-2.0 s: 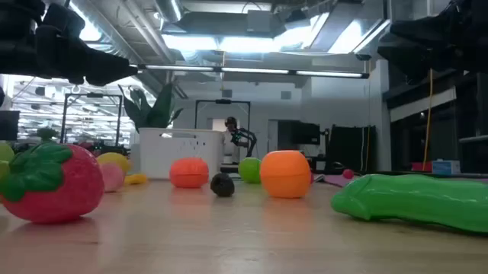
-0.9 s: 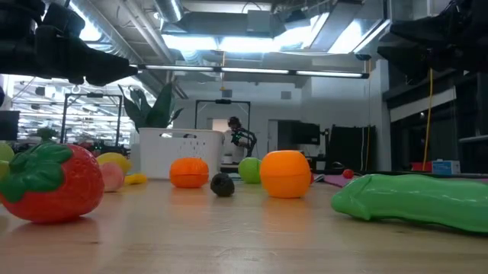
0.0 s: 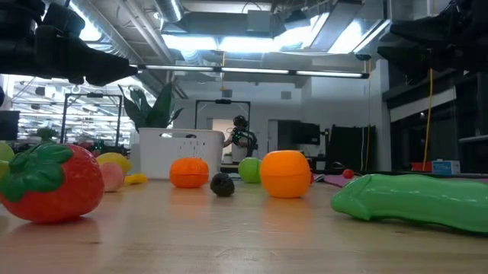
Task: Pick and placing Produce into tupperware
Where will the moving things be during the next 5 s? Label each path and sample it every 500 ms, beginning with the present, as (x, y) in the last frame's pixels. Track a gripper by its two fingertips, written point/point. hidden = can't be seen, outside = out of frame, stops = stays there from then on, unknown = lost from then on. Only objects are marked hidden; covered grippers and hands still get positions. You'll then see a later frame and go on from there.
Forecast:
robot's left gripper: (138, 72)/(129, 65) (138, 72)/(129, 65) (138, 72)/(129, 65) (138, 72)/(129, 64) (139, 81)/(130, 73) (152, 81)/(147, 74) (162, 72)/(159, 65) (163, 78)/(159, 71) stops
robot's right gripper: (393, 28)/(380, 49) (393, 28)/(379, 49) (393, 28)/(380, 48) (393, 30)/(379, 49) (376, 69)/(369, 81) (347, 66)/(349, 72) (342, 41)/(345, 50) (350, 76)/(354, 85) (355, 106)/(368, 111) (349, 121)/(367, 123) (349, 141)/(366, 138)

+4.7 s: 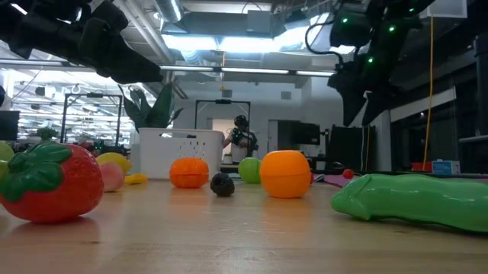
robot's right gripper: (346, 126)/(363, 127) (351, 149)/(366, 147) (352, 160)/(365, 157) (350, 176)/(362, 172) (350, 176)/(361, 173) (348, 175)/(359, 172) (348, 177)/(359, 174) (350, 179)/(359, 177) (349, 180)/(357, 178) (349, 175)/(357, 174) (349, 175)/(358, 174)

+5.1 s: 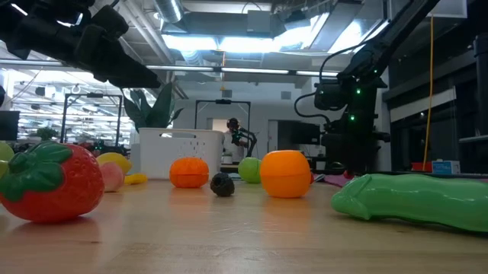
small red toy cherry: (348, 174) (348, 174) (348, 174) (348, 174) (348, 174) (348, 174) (350, 173) (351, 171) (348, 164) (325, 129) (313, 104)
robot's right gripper: (349, 175)/(358, 174) (351, 175)/(357, 174) (352, 175)/(356, 174) (351, 175)/(355, 174) (349, 175)/(355, 174) (353, 176)/(358, 174) (354, 175)/(356, 175) (357, 175)/(357, 175) (354, 163)/(354, 163) (334, 127)/(334, 127) (321, 104)/(321, 104)

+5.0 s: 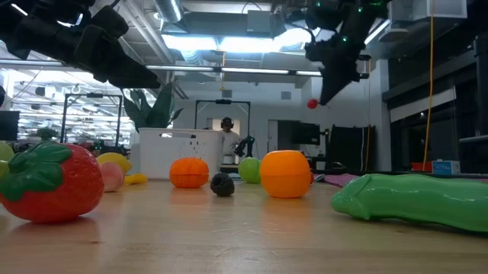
small red toy cherry: (313, 104) (290, 107) (274, 94) (272, 67) (268, 52) (257, 38) (241, 32) (234, 35) (234, 37) (233, 51) (231, 68)
robot's left gripper: (160, 86)/(156, 79) (160, 85)/(156, 79) (160, 86)/(156, 79) (158, 81)/(146, 68) (168, 70)/(153, 53) (193, 56)/(180, 38) (229, 61)/(222, 45) (242, 53)/(232, 34) (251, 47)/(241, 29) (250, 44)/(243, 31) (248, 42)/(245, 35)
robot's right gripper: (321, 104)/(321, 104) (294, 115)/(294, 115) (280, 102)/(280, 102) (280, 79)/(280, 79) (275, 71)/(275, 71) (271, 50)/(271, 50) (242, 52)/(242, 52) stops

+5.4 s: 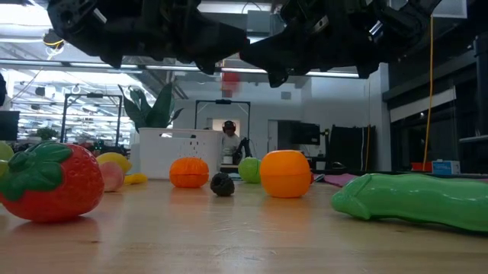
small red toy cherry: (230, 81) (228, 169) (239, 174) hidden (242, 175) stops
robot's left gripper: (248, 44)/(245, 39) (247, 50)/(246, 48) (248, 51)/(245, 46) (249, 51)/(244, 44) (248, 56)/(243, 49) (232, 78)/(228, 74) (199, 74)/(197, 70) (179, 72)/(177, 70) (172, 78)/(171, 77) stops
robot's right gripper: (244, 51)/(241, 56) (249, 59)/(241, 71) (250, 66)/(242, 78) (249, 74)/(243, 84) (246, 86)/(243, 94) (247, 99)/(246, 106) (256, 123)/(259, 128) (263, 119)/(265, 126) (260, 115)/(262, 122) (265, 125)/(267, 130) (262, 160)/(263, 164)

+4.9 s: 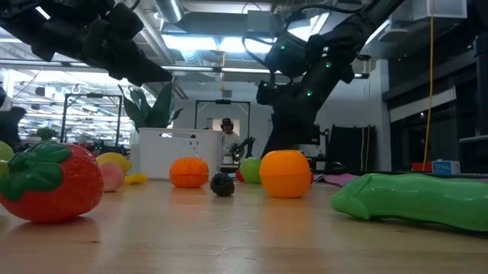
green toy apple: (252, 170) (250, 170) (249, 170) (249, 170) (249, 170) (249, 170) (249, 170) (247, 159) (245, 142) (242, 108) (237, 100)
robot's right gripper: (263, 160)/(265, 162) (260, 158)/(261, 163) (259, 157)/(259, 161) (255, 170)/(255, 173) (253, 171)/(252, 173) (250, 174)/(250, 175) (252, 176)/(251, 177) (251, 176)/(252, 177) (246, 135)/(247, 138) (242, 112)/(242, 116) (236, 104)/(237, 108)

